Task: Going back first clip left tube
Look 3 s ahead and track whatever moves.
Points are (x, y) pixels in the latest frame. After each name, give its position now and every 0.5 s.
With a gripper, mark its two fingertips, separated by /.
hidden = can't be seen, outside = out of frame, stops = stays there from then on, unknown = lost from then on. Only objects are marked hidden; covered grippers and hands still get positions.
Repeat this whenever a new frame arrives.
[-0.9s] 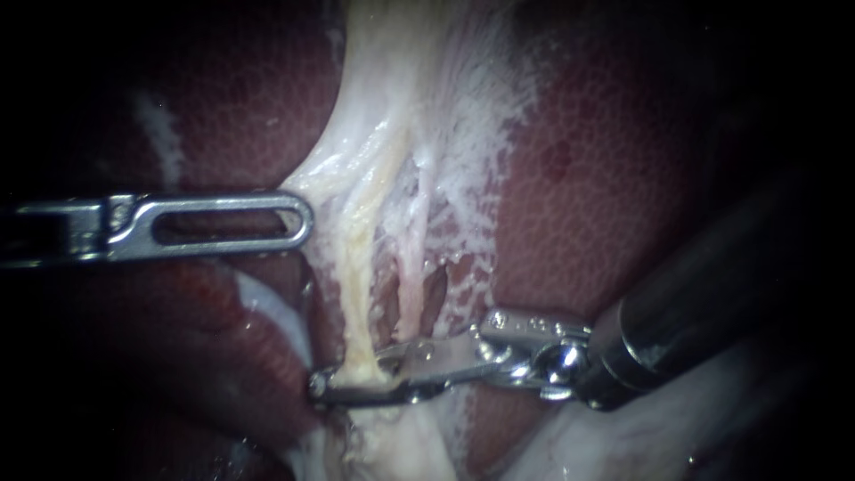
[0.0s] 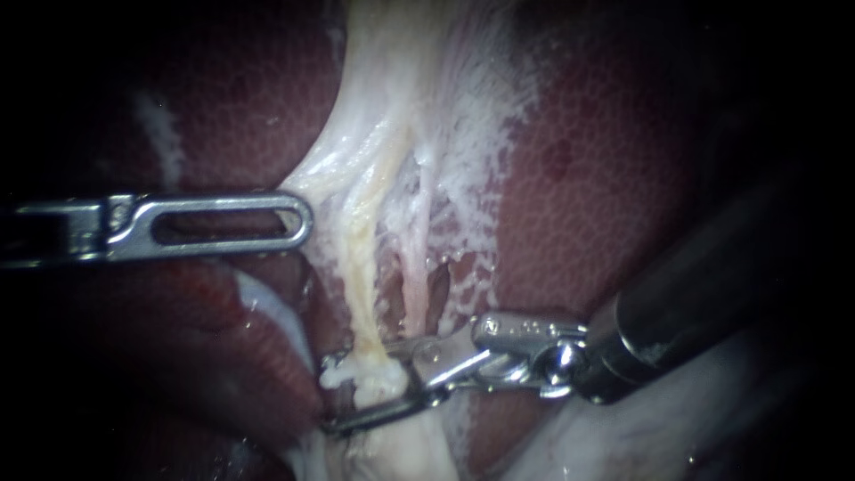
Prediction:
white surgical clip: (358, 370) (360, 366) (367, 368) (368, 369) (370, 369) (376, 370) (382, 370)
left gripper: (313, 222)/(306, 218) (313, 222)/(306, 218) (312, 221)/(305, 217) (310, 219)/(303, 215) (312, 220)/(305, 216) (327, 225)/(320, 223) (363, 239)/(357, 237)
right gripper: (325, 361)/(326, 428) (319, 352)/(330, 429) (336, 335)/(348, 418) (415, 295)/(434, 382) (519, 236)/(530, 330) (530, 226)/(540, 323) (532, 226)/(541, 322)

